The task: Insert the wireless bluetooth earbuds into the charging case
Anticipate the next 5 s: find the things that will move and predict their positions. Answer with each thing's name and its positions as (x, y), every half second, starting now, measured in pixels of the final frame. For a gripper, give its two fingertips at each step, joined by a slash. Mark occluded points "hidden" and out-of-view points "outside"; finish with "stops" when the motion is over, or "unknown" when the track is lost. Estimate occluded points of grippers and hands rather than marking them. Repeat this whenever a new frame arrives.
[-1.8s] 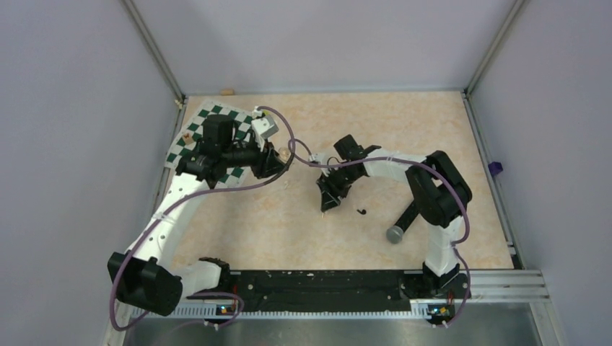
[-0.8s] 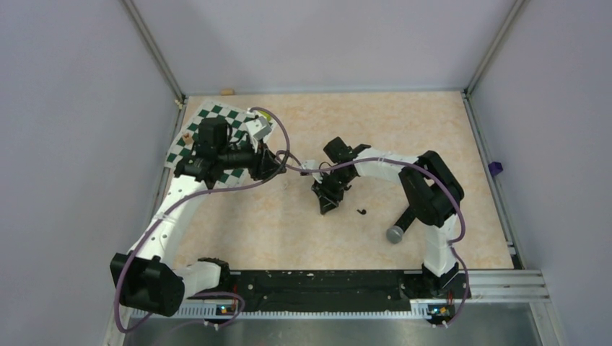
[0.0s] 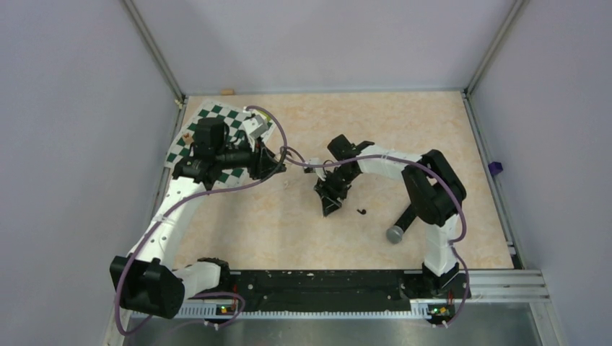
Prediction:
cream charging case: (279, 156) (291, 165) (302, 179) (305, 183) (306, 187) (306, 186) (306, 182) stops
robot's left gripper: (283, 163)/(285, 168) (291, 171)/(293, 174) (303, 184)/(304, 187) (306, 191)/(307, 194) (306, 191)/(307, 194) (305, 190)/(307, 193) (304, 188)/(305, 191) stops
robot's right gripper: (325, 214)/(327, 205) (330, 176)/(338, 159) (307, 173)/(314, 155) (306, 176)/(315, 157) (309, 185)/(313, 167) (311, 183)/(314, 169) (323, 167)/(331, 155) (311, 186)/(315, 171) (309, 181)/(317, 165) (314, 177)/(322, 162) (332, 177)/(340, 164)

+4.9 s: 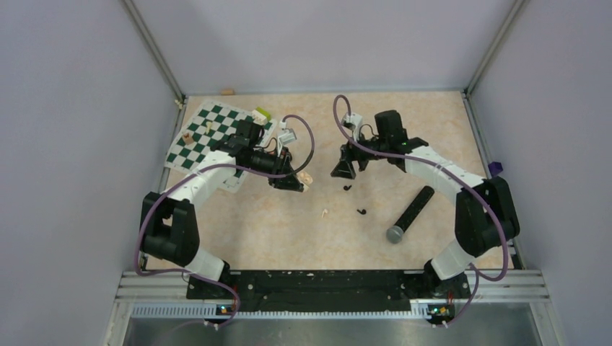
robot's left gripper: (302, 186)/(303, 189) (301, 184)/(303, 188) (300, 183)/(302, 187) (300, 183)/(302, 186) (299, 181)/(301, 184) (295, 175)/(297, 179) stops
robot's right gripper: (331, 174)/(339, 161) (330, 200)/(336, 188) (324, 216)/(329, 206) (322, 217)/(324, 210) (325, 216)/(325, 215) (328, 211)/(328, 210) (329, 195)/(330, 192) (311, 172)/(316, 166) (292, 175)/(298, 169) (283, 181)/(288, 177) (282, 185)/(283, 184)

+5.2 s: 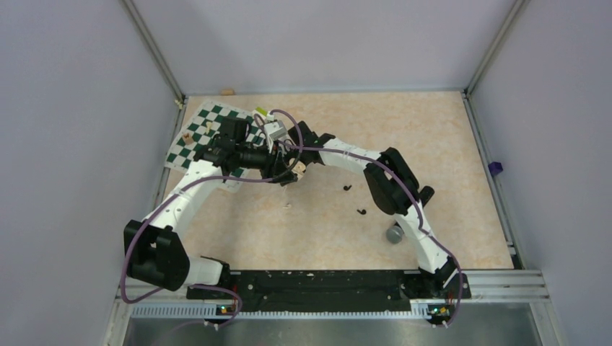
cream charging case: (298, 170) (298, 170) (298, 169) (298, 169) (298, 169) (298, 169) (298, 169) (298, 169) (298, 168) (298, 168) (300, 157)
robot's right gripper: (282, 185)/(283, 184) (291, 180)/(291, 180) (314, 163)/(315, 162) (349, 157)/(356, 152) (345, 160)/(351, 150) (346, 161)/(351, 151) (353, 167)/(356, 159) (352, 168)/(356, 157) (351, 167)/(352, 160) (347, 164)/(348, 162) (344, 147)/(345, 146)

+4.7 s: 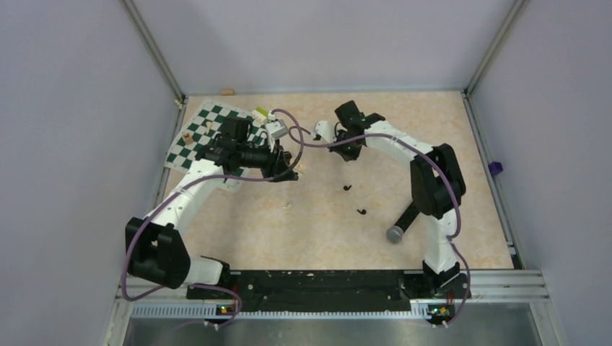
cream charging case: (298, 168) (302, 149) (314, 147) (332, 158) (337, 162) (335, 160) (324, 147) (307, 127) (313, 144) (317, 153) (319, 157)
robot's left gripper: (296, 173)/(298, 177) (301, 167)/(304, 171) (321, 150)/(325, 154) (330, 164)/(332, 167) (335, 170)/(335, 177) (332, 172)/(333, 179) (330, 152)/(332, 157) (301, 125)/(306, 130) (316, 152)/(318, 158) (321, 160)/(322, 166) (321, 160)/(322, 166)
robot's right gripper: (346, 158)/(346, 157) (347, 137)/(347, 136) (347, 129)/(348, 128) (347, 141)/(348, 140) (365, 126)/(366, 125) (360, 139)/(360, 138) (361, 138)/(362, 137) (363, 132)/(364, 131) (339, 133)/(339, 132) (334, 144)/(335, 143) (334, 143)/(335, 142)

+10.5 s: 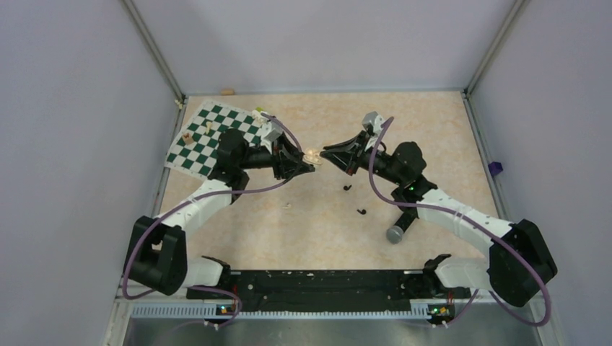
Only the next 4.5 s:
cream charging case: (312, 157) (311, 163) (310, 168) (311, 173) (313, 177) stops
robot's left gripper: (315, 161)/(315, 167) (311, 157)/(311, 164) (311, 169)/(311, 177) (316, 177)/(315, 185) (316, 180)/(315, 187) stops
robot's right gripper: (322, 150)/(323, 149) (317, 158)/(318, 157) (332, 147)/(333, 145) (328, 156)/(329, 154) (321, 163)/(321, 162) (324, 168)/(324, 166) (322, 173)/(322, 172) stops

